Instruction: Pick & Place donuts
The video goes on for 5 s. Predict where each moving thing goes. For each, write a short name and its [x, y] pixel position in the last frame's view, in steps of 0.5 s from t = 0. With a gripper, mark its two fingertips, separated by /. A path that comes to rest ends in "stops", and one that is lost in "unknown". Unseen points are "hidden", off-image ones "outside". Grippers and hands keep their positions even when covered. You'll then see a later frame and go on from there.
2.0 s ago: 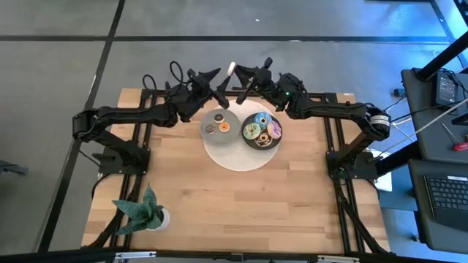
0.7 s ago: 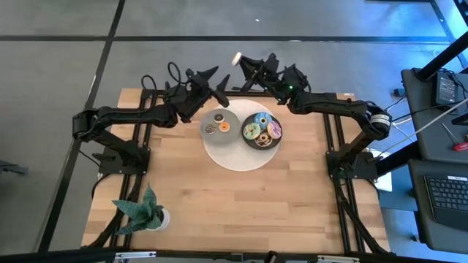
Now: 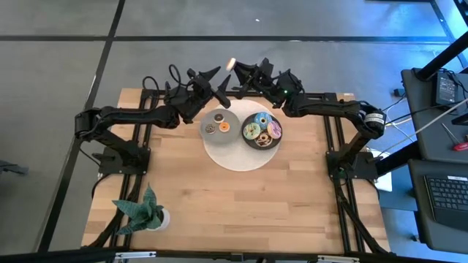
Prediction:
small purple donut: [231, 64] [229, 66] [228, 66] [228, 66] [228, 71] [226, 94] [224, 118] [220, 128] stops
robot's left gripper: [220, 66]/[230, 74] [221, 66]/[229, 73] [223, 68]/[228, 72] [225, 69]/[227, 71] [224, 69]/[227, 71] [220, 67]/[222, 69] [227, 104]/[227, 105] [216, 133]/[216, 134] [215, 135]/[216, 135] [216, 132]/[218, 133] [213, 129]/[218, 132]
robot's right gripper: [233, 62]/[234, 61] [230, 66]/[231, 65] [230, 66]/[231, 66] [230, 67]/[231, 66] [228, 70]/[231, 67] [231, 74]/[236, 66] [252, 80]/[259, 72] [252, 81]/[259, 73] stops

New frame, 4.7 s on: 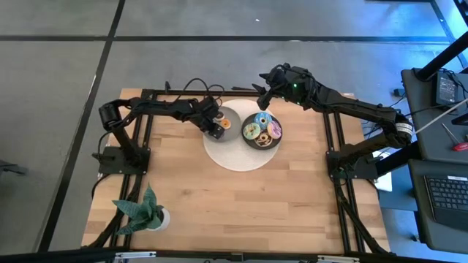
robot's left gripper: [214, 131]/[218, 133] [212, 127]/[217, 130] [210, 111]/[214, 114] [200, 100]/[202, 106] [191, 108]/[191, 115] [186, 116]/[186, 122] [181, 110]/[182, 116] [174, 108]/[176, 112] [177, 114]/[179, 120] stops
robot's right gripper: [253, 84]/[259, 76] [253, 84]/[259, 76] [259, 97]/[263, 87] [276, 117]/[278, 108] [289, 125]/[291, 117] [294, 127]/[296, 120] [300, 126]/[302, 119] [301, 125]/[304, 118] [301, 125]/[304, 118] [300, 121]/[304, 115] [297, 123]/[301, 117]

